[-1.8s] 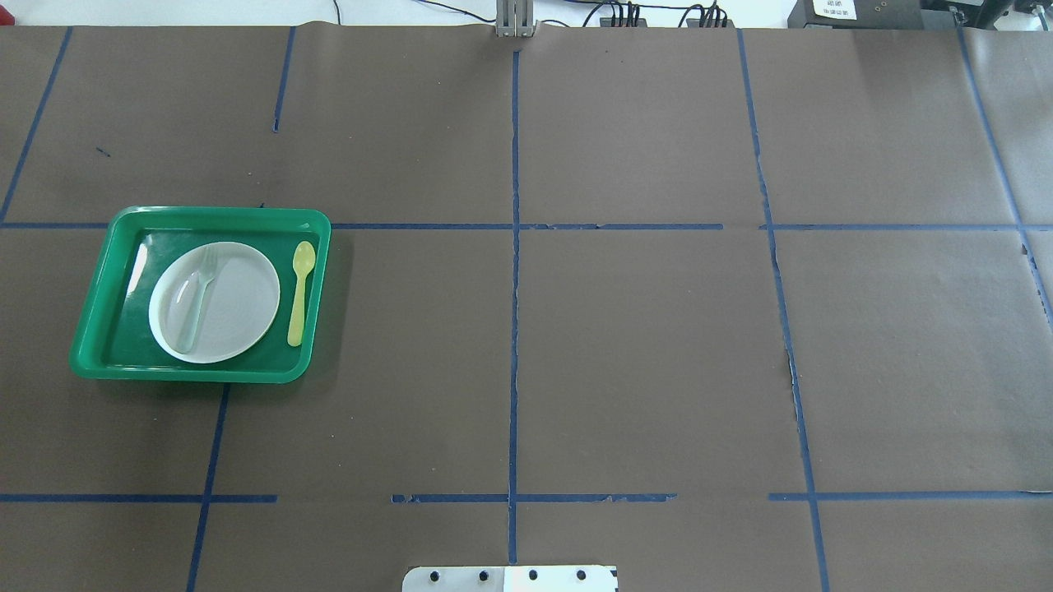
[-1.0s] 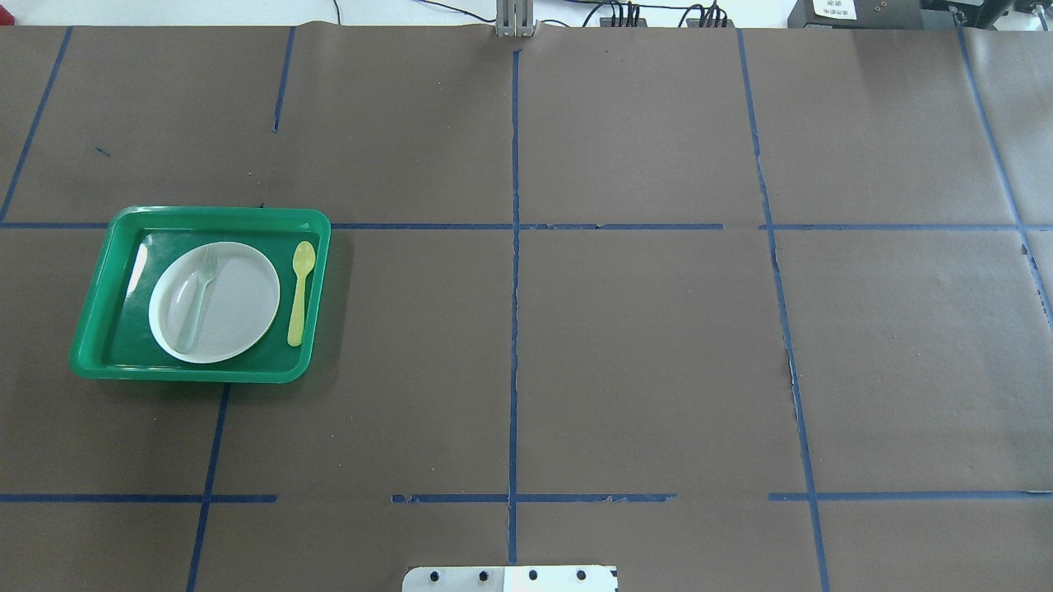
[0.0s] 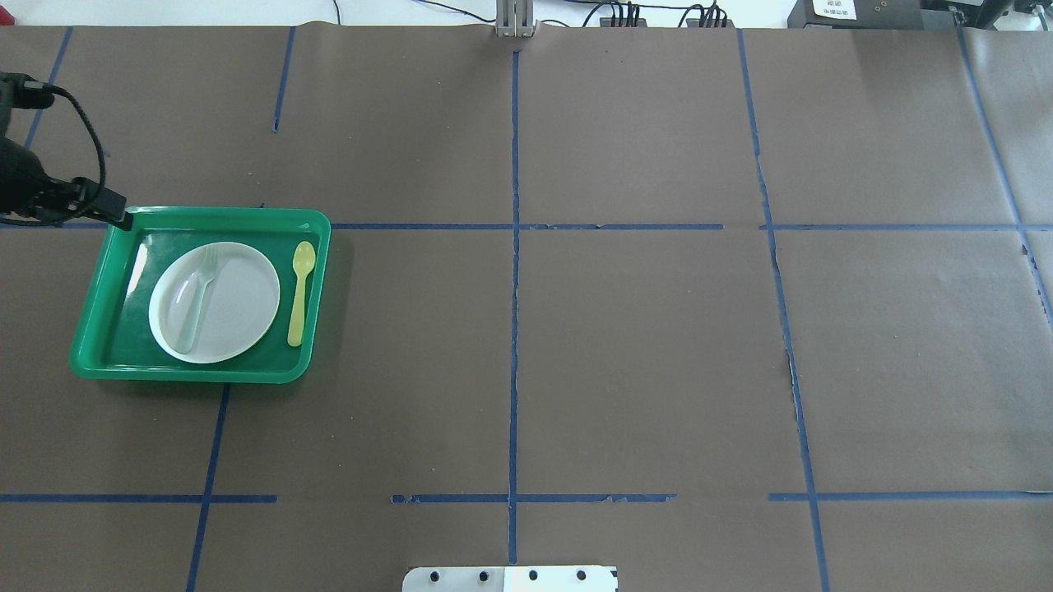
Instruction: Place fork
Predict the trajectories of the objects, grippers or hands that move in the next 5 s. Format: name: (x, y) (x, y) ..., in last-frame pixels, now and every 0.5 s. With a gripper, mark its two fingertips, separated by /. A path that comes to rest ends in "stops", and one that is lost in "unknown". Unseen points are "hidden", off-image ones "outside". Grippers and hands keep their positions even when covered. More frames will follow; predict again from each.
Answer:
pale green plastic fork: (197, 303) (197, 303) (197, 303) (197, 303) (197, 303) (197, 303) (201, 303) (202, 303) (202, 302) (181, 306) (139, 300)
robot's left gripper: (61, 219)/(125, 225) (143, 257)/(205, 261) (174, 290)/(233, 291) (176, 297)/(230, 298) (179, 299)/(226, 300) (191, 299)/(219, 299) (197, 299)/(213, 299) (196, 300)/(214, 300) (199, 300)/(212, 300) (183, 303)/(193, 303) (145, 302)/(156, 303)

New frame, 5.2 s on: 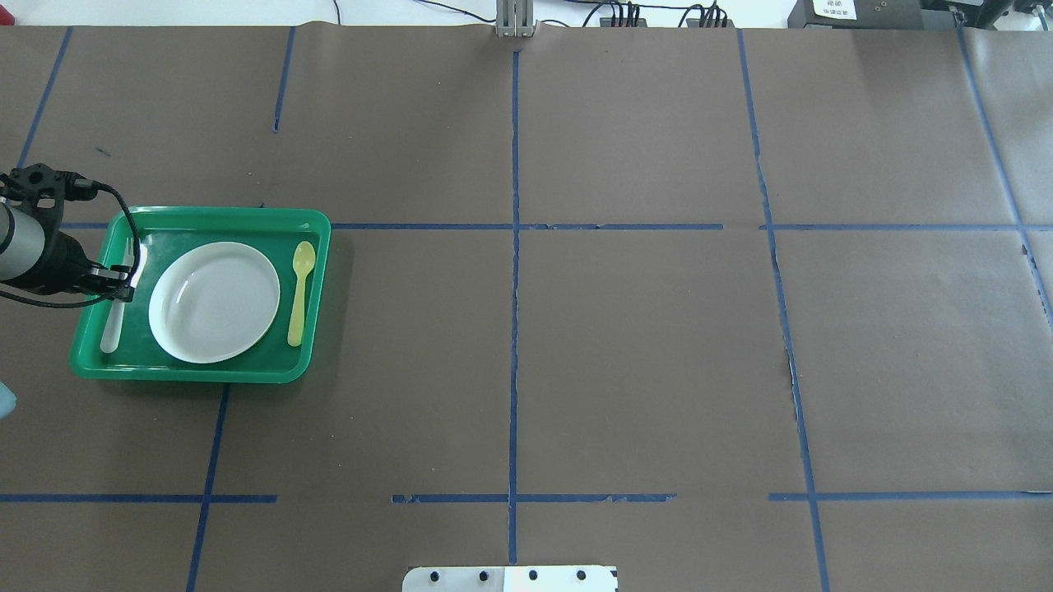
robot's left gripper: (121, 295)/(132, 295) (108, 293)/(119, 294) (116, 292)/(126, 293) (122, 290)/(132, 290) (123, 292)/(133, 292) (130, 298)/(140, 299) (118, 298)/(152, 299) (103, 288)/(163, 290) (69, 230)/(134, 236) outside outside

